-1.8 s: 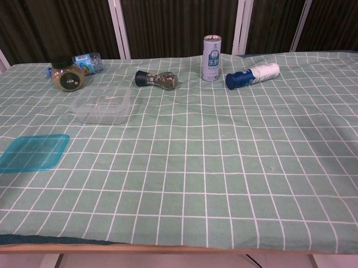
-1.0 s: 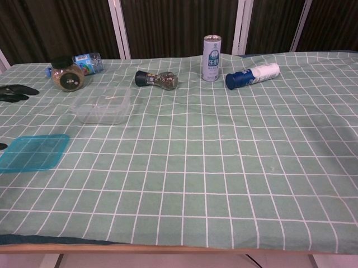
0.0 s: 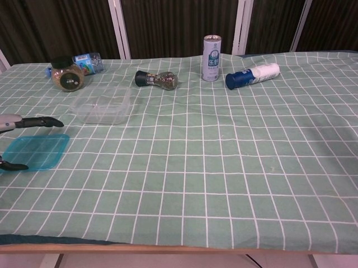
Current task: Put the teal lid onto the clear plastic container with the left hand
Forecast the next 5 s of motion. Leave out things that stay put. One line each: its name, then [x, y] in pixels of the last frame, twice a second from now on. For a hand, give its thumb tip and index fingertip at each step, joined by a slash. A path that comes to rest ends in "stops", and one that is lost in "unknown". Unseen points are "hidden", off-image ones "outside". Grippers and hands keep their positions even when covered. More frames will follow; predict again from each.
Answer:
teal plastic lid: [32, 152] [32, 152] [32, 152] [31, 151] [28, 146] [33, 122] [62, 89] [87, 79] [96, 85] [99, 90] [98, 94]
left robot hand: [28, 167]/[63, 126] [27, 169]/[62, 128] [27, 171]/[62, 133] [26, 171]/[59, 134] [22, 166]/[56, 124] [25, 143]/[62, 98] [55, 109]/[92, 67] [85, 95]/[117, 61] [96, 99]/[123, 68] [100, 104]/[125, 73] [99, 107]/[124, 77]

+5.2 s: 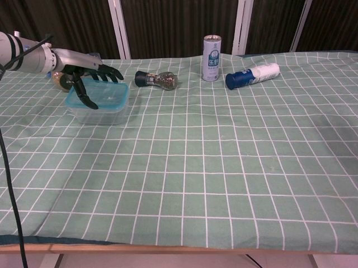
left robot hand: [98, 108]/[123, 79] [95, 111]/[121, 82] [93, 112]/[121, 83] [93, 113]/[122, 84] [94, 115]/[122, 85] [94, 115]/[122, 85] [94, 115]/[122, 85] [96, 114]/[122, 84] [100, 104]/[124, 78] [106, 92]/[123, 76] [104, 103]/[119, 86]

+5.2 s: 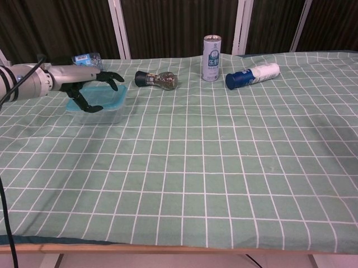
left robot hand: [103, 108]/[117, 90] [102, 111]/[117, 91] [98, 107]/[113, 87] [87, 100]/[101, 83] [81, 107]/[95, 94] [89, 115]/[103, 100] [90, 118]/[104, 103] [91, 119]/[106, 103] [94, 119]/[108, 104] stops

